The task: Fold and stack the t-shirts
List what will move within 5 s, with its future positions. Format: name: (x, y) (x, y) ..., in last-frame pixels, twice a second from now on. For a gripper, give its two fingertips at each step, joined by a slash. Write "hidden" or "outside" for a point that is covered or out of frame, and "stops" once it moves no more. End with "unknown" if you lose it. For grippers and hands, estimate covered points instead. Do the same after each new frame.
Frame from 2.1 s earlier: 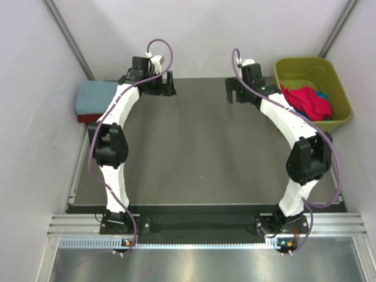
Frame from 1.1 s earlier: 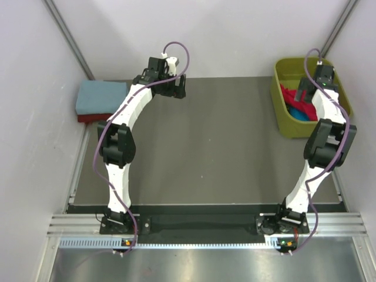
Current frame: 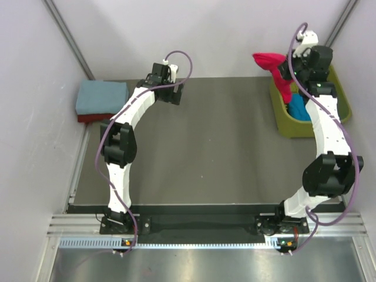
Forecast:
red t-shirt: (280, 73) (219, 78) (207, 134) stops
robot's left gripper: (161, 97)/(178, 102) (152, 90)/(170, 93) (137, 92)/(153, 89) (139, 106)/(155, 102) (127, 101)/(145, 97) (127, 107)/(145, 104) (126, 107)/(144, 103) (130, 114)/(147, 109) (126, 118)/(142, 112) stops
robot's right gripper: (281, 66)/(281, 66) (237, 59)/(238, 59) (224, 95)/(235, 90) (196, 142)/(201, 133) (201, 171)/(204, 162) (206, 160)/(206, 158) (205, 130)/(205, 130) (206, 145)/(210, 131) (206, 160)/(208, 149) (201, 158)/(203, 148) (202, 159)/(204, 149)

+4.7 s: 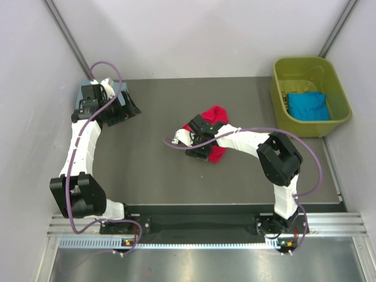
red t-shirt: (207, 135) (207, 134) (200, 124) (211, 123) (229, 141) (234, 152) stops
robot's right gripper: (201, 158)/(203, 148) (201, 152)/(202, 149) (191, 117)/(192, 117) (204, 76)/(204, 75) (260, 135)/(264, 132) (219, 141)/(222, 132) (209, 162)/(210, 156) (210, 164)/(210, 158) (210, 164)/(210, 159) (209, 165)/(209, 160) (206, 162)/(206, 162)

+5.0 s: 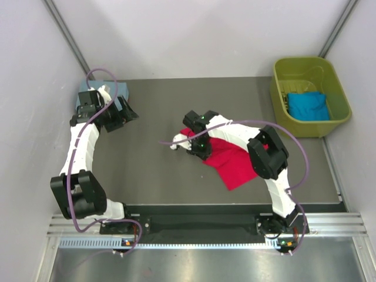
red t-shirt: (233, 152) (224, 142) (227, 133) (229, 132) (230, 132) (230, 132) (230, 131) (229, 131) (226, 121) (234, 115) (224, 128)
robot's left gripper: (123, 124)/(138, 116) (133, 127)/(148, 123) (161, 132)/(172, 132) (175, 139)/(184, 140) (185, 140)/(192, 141) (183, 145)/(191, 145) (186, 143)/(191, 143) (187, 144)/(187, 144) (162, 110)/(162, 110) (141, 84)/(141, 84) (126, 93)/(126, 93)
robot's right gripper: (205, 160)/(205, 160) (205, 81)/(205, 81) (254, 57)/(254, 56) (259, 56)/(259, 56) (262, 57)/(262, 57) (258, 59)/(259, 59) (258, 59)/(258, 59) (258, 58)/(258, 58) (277, 51)/(277, 51) (331, 54)/(331, 54) (329, 89)/(329, 89)

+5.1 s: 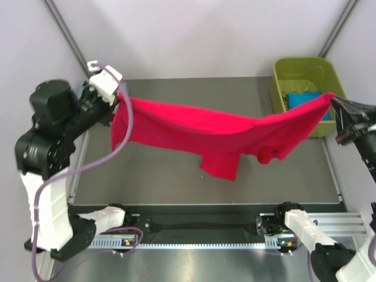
red t-shirt: (220, 132) (219, 159) (216, 158) (216, 156) (216, 156) (216, 156) (216, 156) (216, 156) (215, 151) (215, 142) (227, 151)
robot's left gripper: (120, 97)/(120, 97) (152, 137)/(152, 137) (161, 130)/(167, 132) (155, 145)/(163, 146) (153, 154)/(160, 153) (153, 156)/(160, 155) (152, 157)/(159, 156) (154, 157)/(157, 157) (155, 156)/(155, 156) (148, 108)/(148, 108) (136, 107)/(136, 107)
robot's right gripper: (335, 94)/(335, 94) (278, 100)/(278, 100) (261, 95)/(262, 95) (257, 91)/(257, 91) (255, 91)/(256, 91) (256, 91)/(256, 91) (257, 91)/(257, 90) (257, 90)/(257, 90) (259, 89)/(259, 89) (298, 81)/(298, 81) (315, 95)/(315, 95)

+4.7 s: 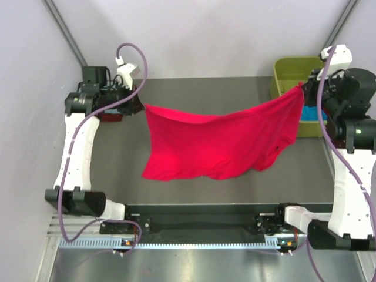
red t-shirt: (221, 140) (232, 159) (239, 177) (222, 183) (209, 172) (208, 156) (205, 148) (202, 142) (200, 137) (200, 136) (200, 143)
robot's left gripper: (144, 108)/(144, 108) (122, 113)/(122, 113) (80, 102)/(80, 102) (136, 114)/(136, 114) (151, 122)/(151, 122) (150, 105)/(150, 105) (140, 102)/(140, 102) (135, 99)/(135, 99) (136, 95)/(136, 95) (134, 93)/(134, 93) (135, 104)/(135, 104)
robot's right gripper: (305, 85)/(305, 85) (337, 125)/(337, 125) outside (284, 100)/(284, 100) (253, 96)/(253, 96) (250, 82)/(250, 82) (246, 76)/(246, 76) (242, 74)/(242, 73) (244, 71)/(244, 71) (252, 78)/(252, 78) (254, 91)/(254, 91)

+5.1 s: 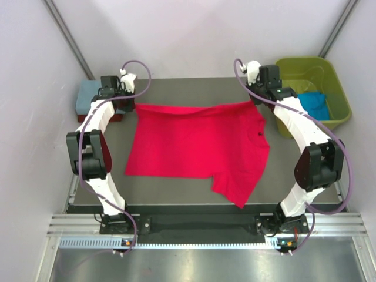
red t-shirt: (200, 145) (200, 150) stops
robot's left gripper: (135, 107)/(135, 107) (133, 114)/(133, 114) (133, 125)/(133, 125) (134, 132)/(134, 132) (132, 138)/(132, 138) (128, 137)/(135, 137) (143, 126)/(149, 126) (149, 129)/(154, 128) stops
robot's right gripper: (254, 97)/(254, 97) (257, 110)/(257, 110) (257, 120)/(257, 120) (255, 133)/(255, 132) (254, 138)/(254, 138) (249, 137)/(255, 133) (231, 129)/(235, 126) (222, 130)/(226, 127) (224, 136)/(228, 133) (226, 136)/(230, 133) (228, 135)/(228, 135)

